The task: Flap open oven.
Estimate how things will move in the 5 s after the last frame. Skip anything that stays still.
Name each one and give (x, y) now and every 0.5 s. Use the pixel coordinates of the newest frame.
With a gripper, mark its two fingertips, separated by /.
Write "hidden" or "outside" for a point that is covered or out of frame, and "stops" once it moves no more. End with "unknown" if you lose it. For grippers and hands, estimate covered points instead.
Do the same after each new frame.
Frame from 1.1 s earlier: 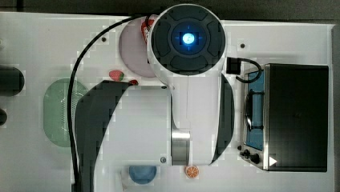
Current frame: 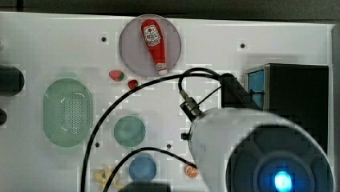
blue oven door with black handle: (255, 109) (255, 109) (255, 109) (255, 109) (255, 109) (255, 109) (254, 109) (244, 109) (233, 108) (226, 108) (226, 108)
gripper: (207, 133)/(197, 120) (230, 132)/(221, 124) (280, 130)/(269, 125) (280, 116)/(270, 114) (263, 117)/(254, 116) (265, 117)/(256, 116) (262, 115)/(253, 116) (242, 109)/(234, 109) (215, 109)/(208, 110) (206, 115)/(201, 116) (206, 109)/(201, 109)

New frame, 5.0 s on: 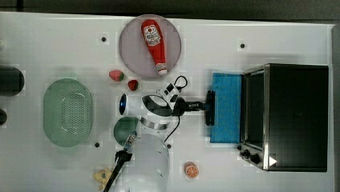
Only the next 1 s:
gripper: (206, 108)/(201, 109) (194, 99)/(188, 96) (188, 86)/(181, 76)

